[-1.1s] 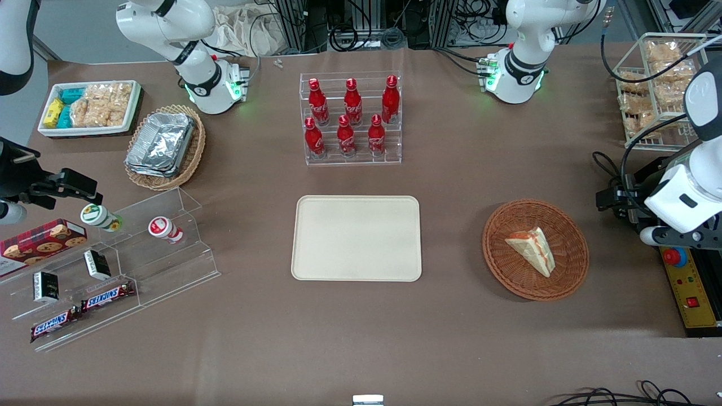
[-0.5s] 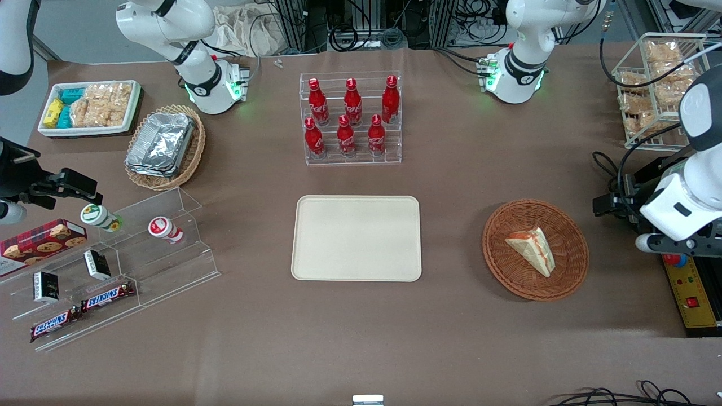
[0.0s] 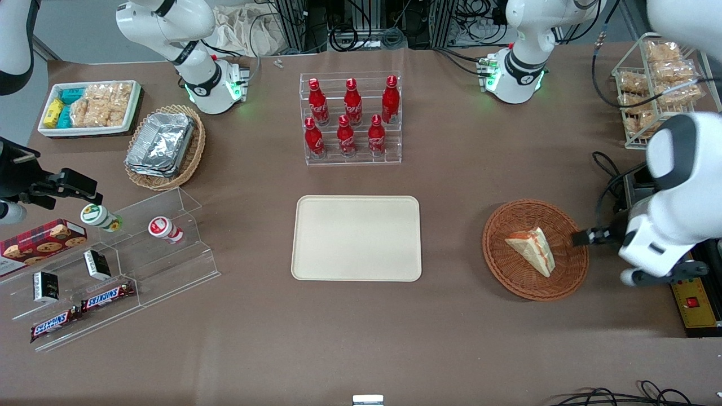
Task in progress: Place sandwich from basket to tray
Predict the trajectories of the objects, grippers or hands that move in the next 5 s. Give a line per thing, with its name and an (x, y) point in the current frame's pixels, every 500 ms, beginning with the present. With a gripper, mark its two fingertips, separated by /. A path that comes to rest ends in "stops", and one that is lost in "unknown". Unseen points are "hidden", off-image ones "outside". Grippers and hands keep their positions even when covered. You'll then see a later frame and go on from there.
triangular sandwich: (532, 248) (532, 248) (532, 248) (532, 248) (532, 248) (533, 248) (536, 249) (541, 250) (509, 241) (448, 233) (410, 230)
gripper: (576, 248)/(615, 240) (534, 265)/(562, 245) (525, 261)/(547, 238) (529, 257)/(551, 234) (531, 257)/(552, 235) (529, 256)/(543, 240) (534, 254)/(539, 249) (540, 254)/(543, 250) (523, 248)/(528, 244) (435, 231)/(441, 230) (409, 225)/(414, 224)

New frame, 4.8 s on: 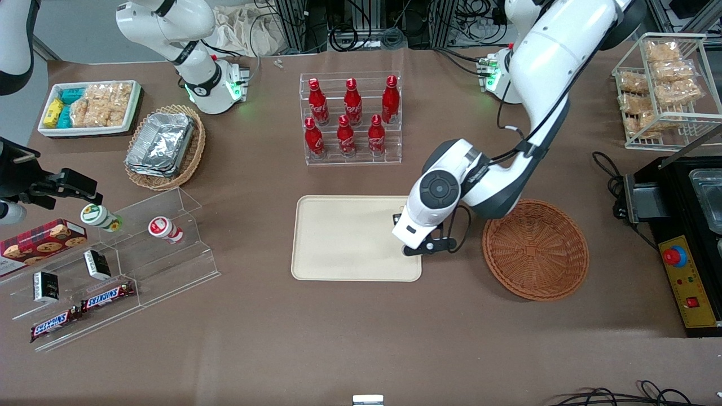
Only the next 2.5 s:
gripper: (412, 227)/(418, 226) (408, 225)/(413, 224) (403, 228)/(412, 227) (398, 240)/(428, 237) (466, 240)/(503, 229) (524, 236)/(561, 222)

